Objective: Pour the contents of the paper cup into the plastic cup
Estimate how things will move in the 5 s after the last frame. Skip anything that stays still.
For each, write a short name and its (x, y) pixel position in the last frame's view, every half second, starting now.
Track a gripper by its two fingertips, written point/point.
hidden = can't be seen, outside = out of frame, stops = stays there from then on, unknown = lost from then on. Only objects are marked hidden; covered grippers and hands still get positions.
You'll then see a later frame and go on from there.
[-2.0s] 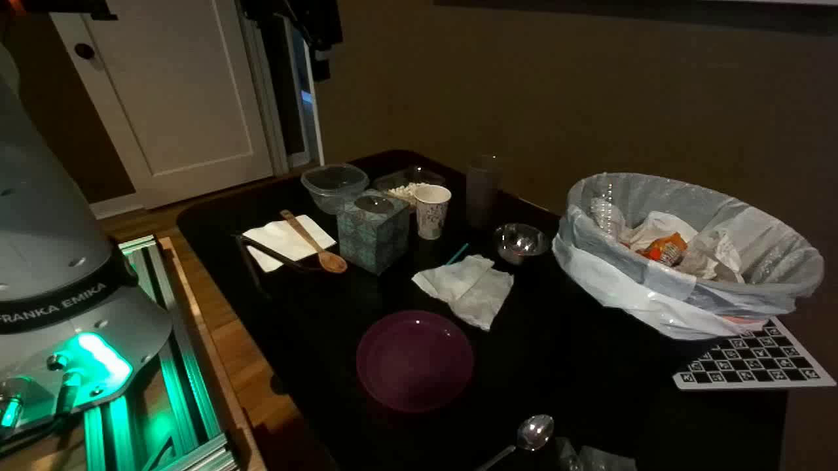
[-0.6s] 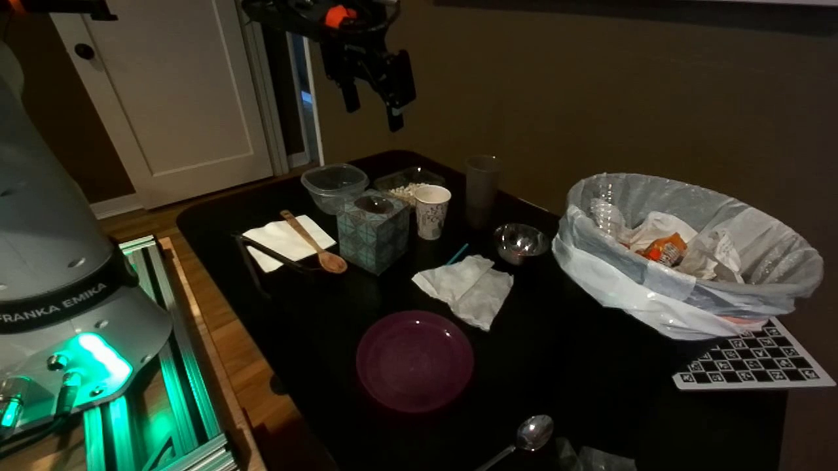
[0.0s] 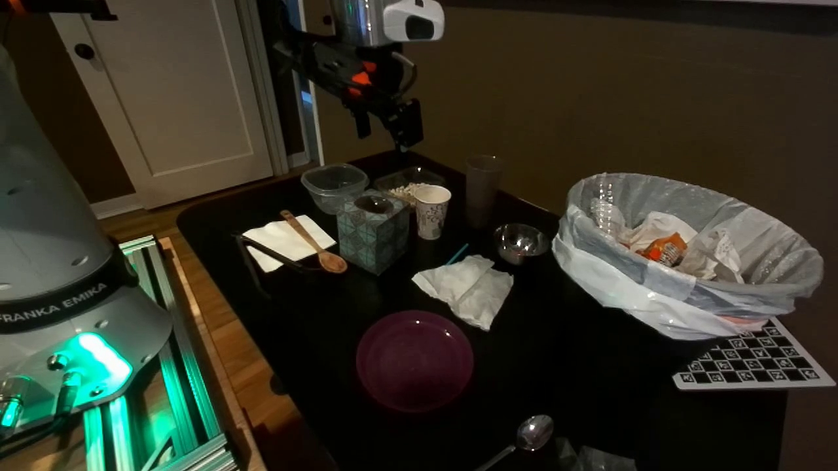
white patterned paper cup: (431, 211) (431, 211) (431, 211) (431, 211) (431, 211) (434, 208) (440, 205) (450, 189) (473, 167) (494, 150) (504, 139)
gripper: (402, 160)/(366, 137) (422, 184)/(388, 163) (446, 197)/(413, 179) (456, 205)/(425, 189) (466, 209)/(437, 194) (452, 211)/(441, 205) (450, 211)/(449, 210) (467, 185)/(466, 184) (493, 156)/(492, 156) (511, 131)/(510, 131) (511, 131)/(509, 131)

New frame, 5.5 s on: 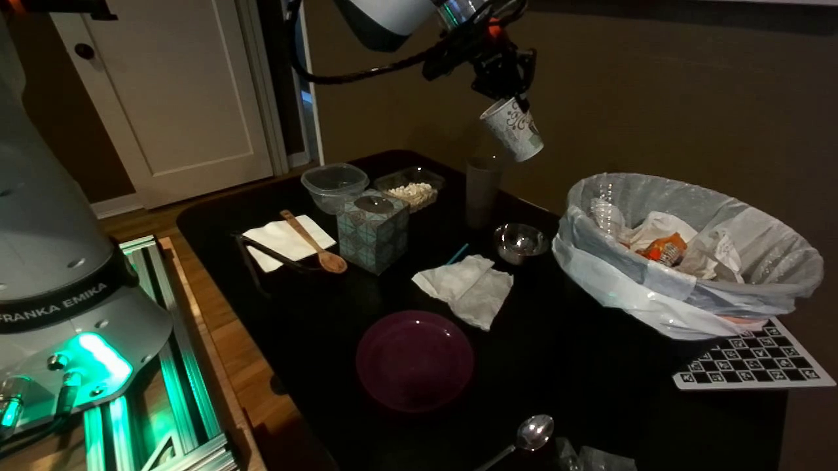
white patterned paper cup: (513, 130) (512, 132) (509, 137) (515, 135) (518, 132) (520, 129) (522, 127) (523, 125) (526, 121) (527, 117) (529, 114)
gripper: (527, 108)/(526, 109) (522, 110)/(520, 111) (518, 117)/(516, 118) (521, 115)/(520, 116) (519, 108)/(518, 109) (523, 106)/(522, 107) (523, 102)/(522, 104) (522, 103)/(521, 104) (524, 99)/(523, 100) (524, 95)/(524, 97) (525, 91)/(525, 93)

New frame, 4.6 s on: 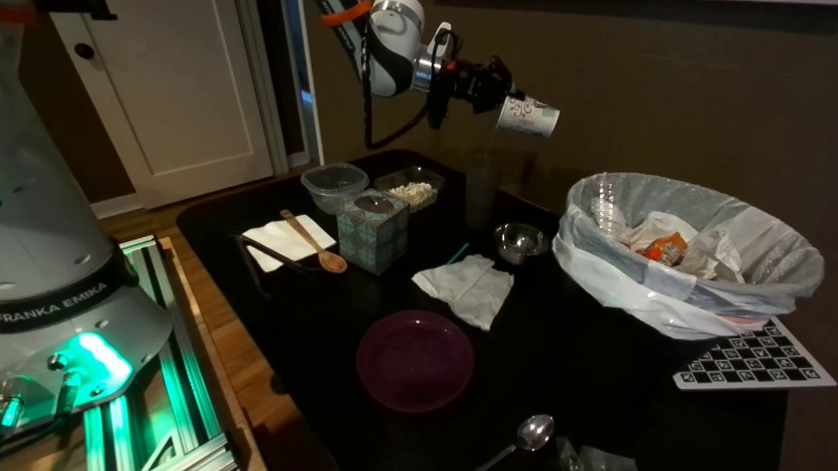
white patterned paper cup: (528, 116) (529, 113) (531, 108) (533, 101) (533, 95) (532, 92) (532, 95) (532, 99) (525, 104) (497, 118) (457, 140)
gripper: (525, 94)/(524, 96) (525, 90)/(525, 92) (526, 86)/(525, 87) (527, 79)/(527, 80) (526, 73)/(525, 74) (525, 70)/(524, 71) (525, 69)/(525, 71) (530, 78)/(529, 80) (536, 74)/(534, 76) (509, 109)/(508, 109) (470, 130)/(468, 130)

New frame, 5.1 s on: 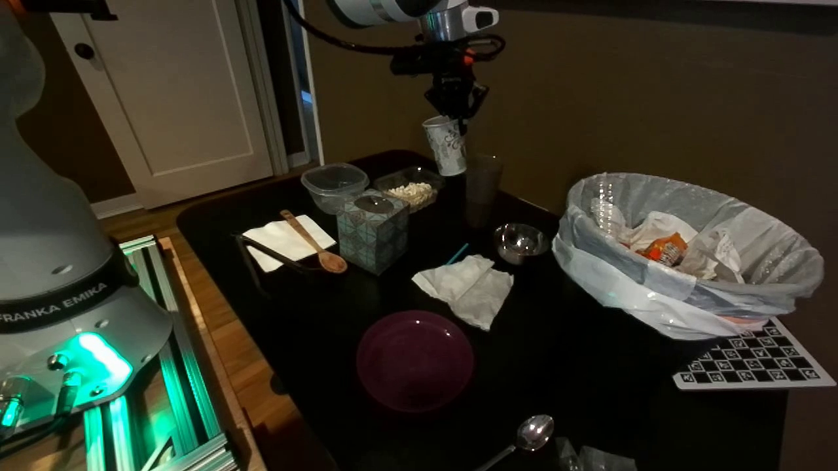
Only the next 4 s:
white patterned paper cup: (446, 145) (443, 163) (440, 180) (435, 198) (430, 214) (432, 223) (437, 228) stops
gripper: (465, 133)/(463, 133) (452, 154)/(451, 154) (458, 171)/(457, 170) (450, 190)/(449, 189) (447, 208)/(446, 207) (447, 219)/(446, 219) (455, 225)/(447, 221) (474, 201)/(448, 191) (470, 170)/(437, 158)

